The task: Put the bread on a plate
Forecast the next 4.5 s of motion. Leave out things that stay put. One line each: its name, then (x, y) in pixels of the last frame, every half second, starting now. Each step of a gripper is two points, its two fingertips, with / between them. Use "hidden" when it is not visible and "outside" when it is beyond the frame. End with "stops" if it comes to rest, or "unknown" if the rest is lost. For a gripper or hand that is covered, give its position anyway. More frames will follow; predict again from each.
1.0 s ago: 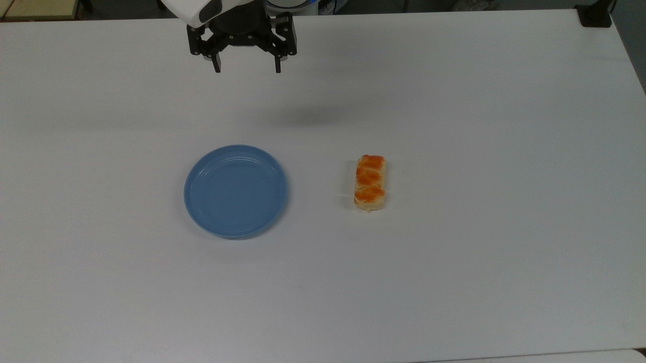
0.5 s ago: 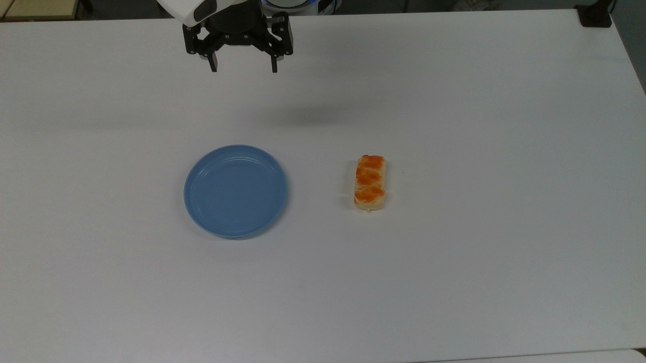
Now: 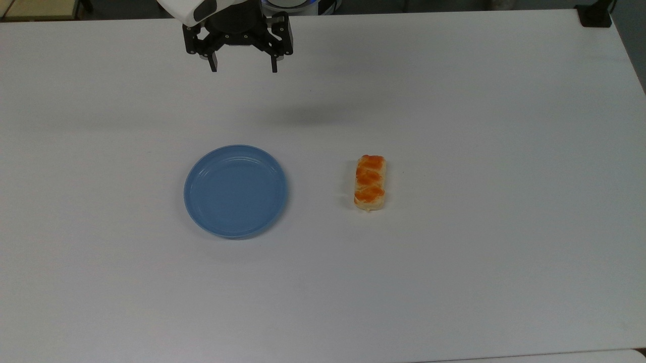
golden bread roll: (370, 183) (370, 183) (370, 183) (370, 183) (367, 183) (334, 181) (245, 179) (231, 179) stops
gripper: (219, 68)/(273, 69) (224, 69)/(278, 71) (279, 100)/(331, 102) (340, 151)/(387, 155) (351, 178)/(389, 183) (353, 185)/(365, 186) (229, 175)/(245, 177) (208, 174)/(250, 181) (212, 127)/(262, 138) (194, 48)/(249, 55)

